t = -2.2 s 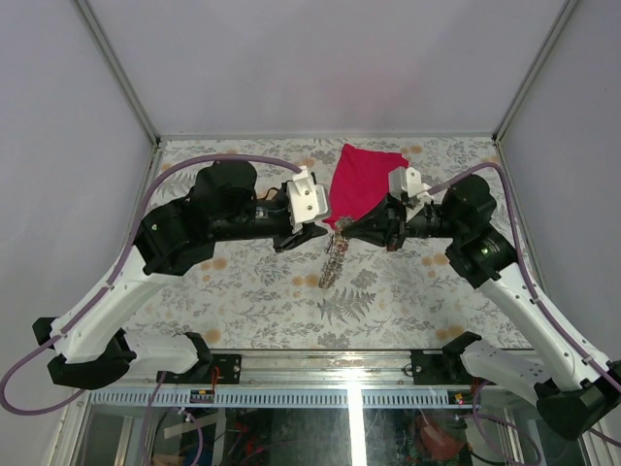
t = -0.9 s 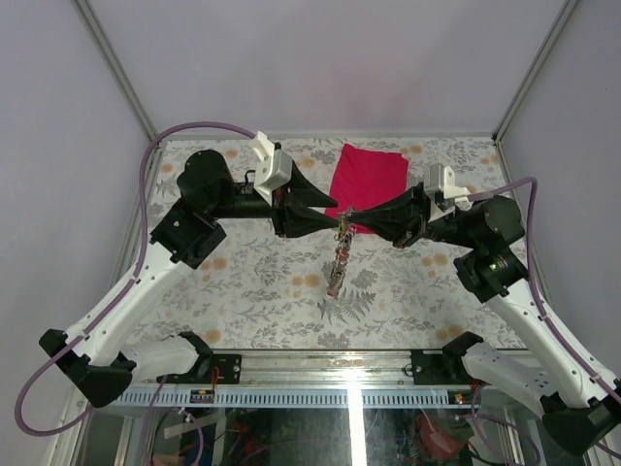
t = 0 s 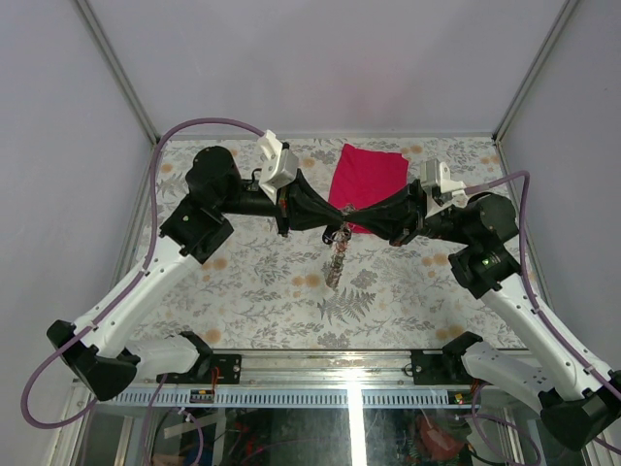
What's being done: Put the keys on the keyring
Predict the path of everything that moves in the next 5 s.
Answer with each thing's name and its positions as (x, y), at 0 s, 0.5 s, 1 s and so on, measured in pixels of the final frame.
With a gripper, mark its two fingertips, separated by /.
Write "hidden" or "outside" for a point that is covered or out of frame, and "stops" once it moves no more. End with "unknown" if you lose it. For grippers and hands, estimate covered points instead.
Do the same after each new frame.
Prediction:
large metal keyring with tagged keys: (340, 248) (342, 252) (344, 257) (341, 262) (342, 261) (338, 257) (346, 254) stops
robot's left gripper: (345, 217)/(345, 217) (344, 211)/(344, 212) (342, 231)/(342, 232) (342, 232)/(342, 233) (341, 233)/(342, 233) (335, 225)/(337, 235) (334, 212)/(336, 225) (336, 211)/(337, 223) (341, 215)/(341, 223) stops
robot's right gripper: (346, 215)/(346, 215) (347, 223)/(349, 213) (349, 236)/(351, 224) (346, 239)/(347, 228) (344, 233)/(344, 233) (344, 233)/(344, 233) (348, 227)/(348, 227) (348, 223)/(348, 223) (348, 223)/(348, 223) (348, 221)/(348, 221) (352, 219)/(352, 219)

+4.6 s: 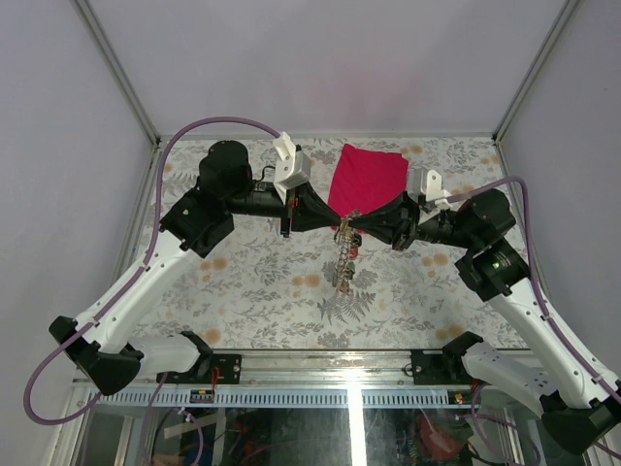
robot's left gripper: (341, 219)/(341, 220) (342, 218)/(342, 219) (343, 213)/(343, 223) (340, 196)/(341, 213) (345, 201)/(346, 215) (350, 209)/(350, 215) (346, 211)/(346, 212) (340, 231)/(341, 232) (340, 236)/(340, 237) stops
robot's right gripper: (350, 221)/(350, 221) (352, 217)/(352, 217) (352, 211)/(352, 211) (352, 211)/(352, 211) (351, 214)/(351, 214) (351, 214)/(351, 214) (352, 216)/(353, 210) (353, 226)/(357, 215) (345, 239)/(347, 230) (344, 241)/(345, 232) (343, 237)/(343, 237)

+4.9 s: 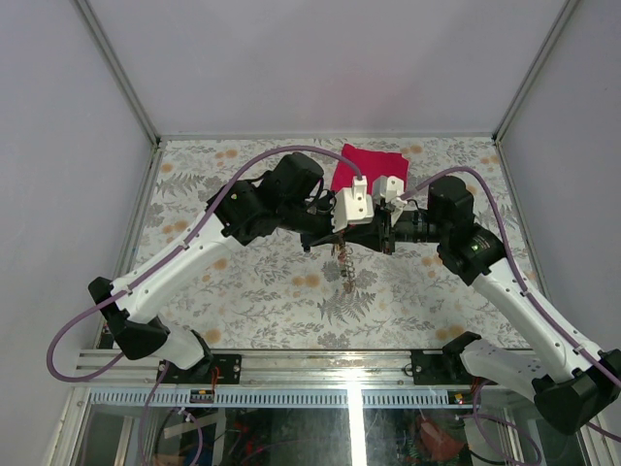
large metal keyring with tagged keys: (345, 259) (338, 269) (335, 264) (333, 259) (335, 262) (336, 262) (337, 263) (341, 262) (348, 256) (353, 246) (351, 249)
robot's left gripper: (341, 240)/(341, 241) (340, 239)/(340, 240) (340, 239)/(340, 240) (340, 239)/(340, 240) (339, 227)/(340, 238) (342, 230)/(343, 238) (344, 231)/(344, 239) (344, 235)/(344, 236) (348, 229)/(348, 229) (351, 221)/(351, 225) (345, 206)/(347, 223)
robot's right gripper: (343, 237)/(343, 236) (344, 240)/(344, 239) (342, 240)/(342, 235) (341, 239)/(341, 239) (347, 240)/(347, 240) (350, 237)/(350, 237) (349, 236)/(349, 236) (351, 233)/(351, 233) (352, 223)/(352, 223) (355, 213)/(355, 213) (354, 215)/(354, 215)

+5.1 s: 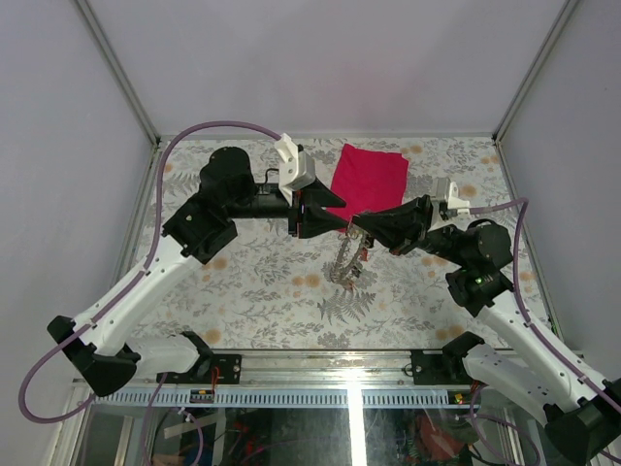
large metal keyring with tagged keys: (350, 251) (347, 253) (346, 254) (346, 252) (346, 254) (331, 253) (330, 259) (328, 255) (331, 260) (336, 262) (341, 262)
robot's left gripper: (348, 207)/(350, 222) (352, 215)/(352, 223) (353, 222)/(353, 224) (353, 219)/(353, 220) (349, 228)/(349, 228) (336, 231)/(337, 232) (336, 232)/(336, 233) (337, 233)/(337, 234) (332, 222)/(334, 232) (336, 215)/(337, 227) (341, 220)/(341, 233)
robot's right gripper: (354, 217)/(354, 217) (353, 218)/(353, 218) (352, 219)/(352, 219) (354, 219)/(356, 211) (357, 224)/(359, 212) (348, 238)/(350, 227) (341, 238)/(342, 227) (339, 235)/(339, 232) (342, 236)/(342, 236) (349, 234)/(349, 234) (349, 234)/(349, 234)

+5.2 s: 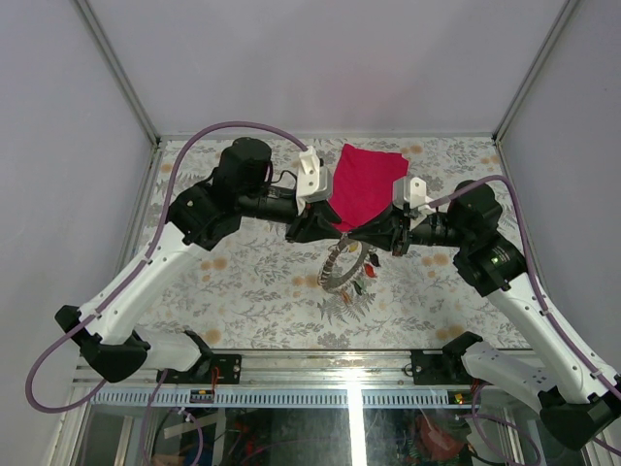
large metal keyring with tagged keys: (344, 262) (334, 257) (341, 258) (343, 251) (341, 249) (345, 254) (340, 257) (334, 257) (327, 257) (331, 267) (342, 283)
robot's left gripper: (342, 223)/(342, 234) (344, 230)/(344, 231) (345, 229)/(345, 230) (346, 222)/(346, 223) (347, 221)/(347, 222) (348, 227)/(348, 228) (348, 217)/(349, 227) (332, 195)/(340, 211) (263, 154)/(295, 164) (244, 160)/(279, 159) (247, 172)/(281, 166)
robot's right gripper: (349, 233)/(349, 233) (349, 230)/(349, 230) (353, 228)/(353, 228) (355, 219)/(355, 219) (354, 222)/(354, 222) (352, 229)/(352, 229) (350, 235)/(350, 235) (355, 228)/(355, 228) (344, 223)/(344, 223) (337, 242)/(337, 242) (338, 256)/(338, 256)

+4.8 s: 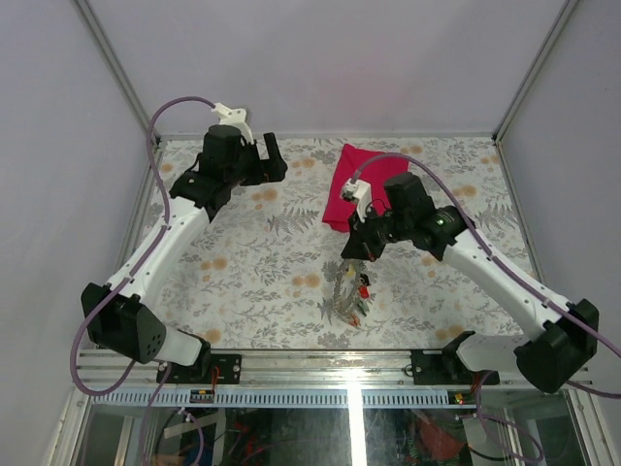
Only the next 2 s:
large metal keyring with tagged keys: (347, 288) (330, 273) (321, 271) (315, 272) (310, 273)
robot's left gripper: (250, 169)/(283, 164) (238, 172)/(272, 166) (227, 175)/(263, 169) (217, 176)/(253, 168) (196, 196)/(233, 186)
robot's right gripper: (343, 255)/(343, 255) (323, 242)/(323, 242) (301, 250)/(310, 243) (350, 209)/(382, 193) (415, 219)/(453, 212)

